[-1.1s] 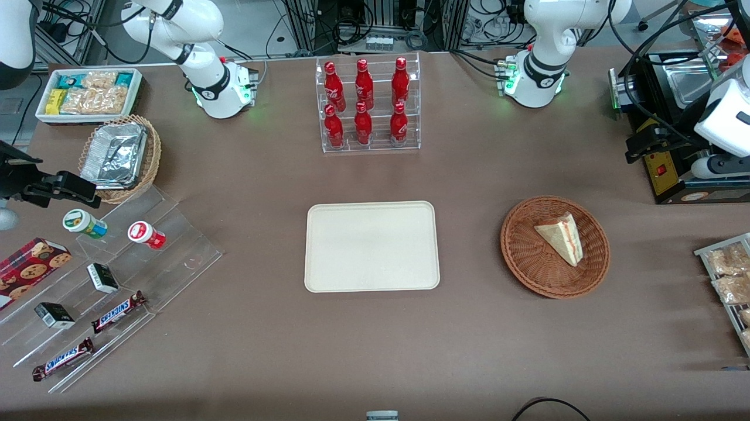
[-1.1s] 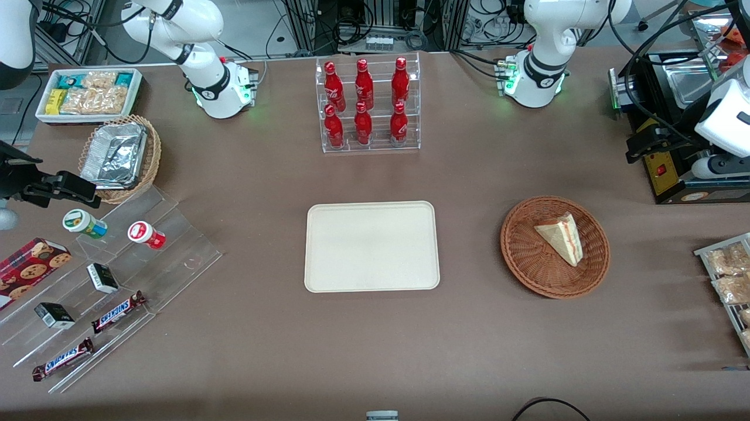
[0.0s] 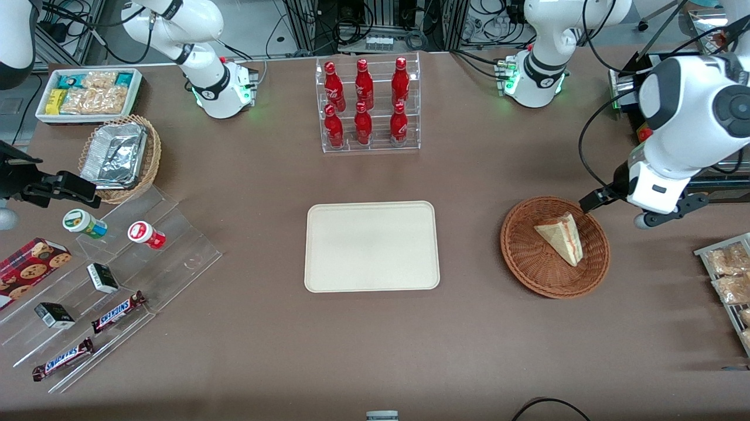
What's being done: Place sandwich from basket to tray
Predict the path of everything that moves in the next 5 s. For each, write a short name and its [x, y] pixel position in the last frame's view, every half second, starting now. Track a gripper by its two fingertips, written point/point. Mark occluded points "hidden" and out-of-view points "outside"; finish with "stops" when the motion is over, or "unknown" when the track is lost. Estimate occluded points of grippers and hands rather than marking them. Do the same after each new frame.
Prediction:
triangular sandwich: [562, 237] [562, 237] [562, 237] [562, 237] [562, 237] [561, 238] [558, 237] [537, 234] [473, 232] [417, 233] [392, 240]
gripper: [585, 209]/[619, 195] [577, 213]/[606, 196] [569, 220]/[594, 202] [560, 229]/[585, 211] [555, 237]/[577, 219] [554, 234]/[566, 223] [551, 232]/[557, 226] [540, 222]/[546, 219] [463, 207]/[469, 206] [414, 216]/[420, 216] [392, 226]/[398, 226]

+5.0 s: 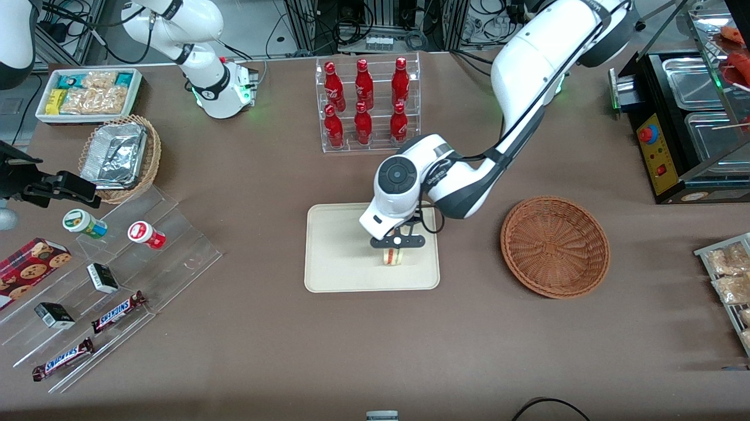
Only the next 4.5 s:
gripper: [393, 226]/[399, 226] [393, 232]/[398, 232] [396, 235]/[401, 235] [387, 235]/[408, 234] [386, 252]/[419, 249] [426, 274]/[461, 266] [477, 273]/[514, 260] [529, 250]/[569, 236] [595, 194]/[642, 185] [635, 151]/[684, 138]

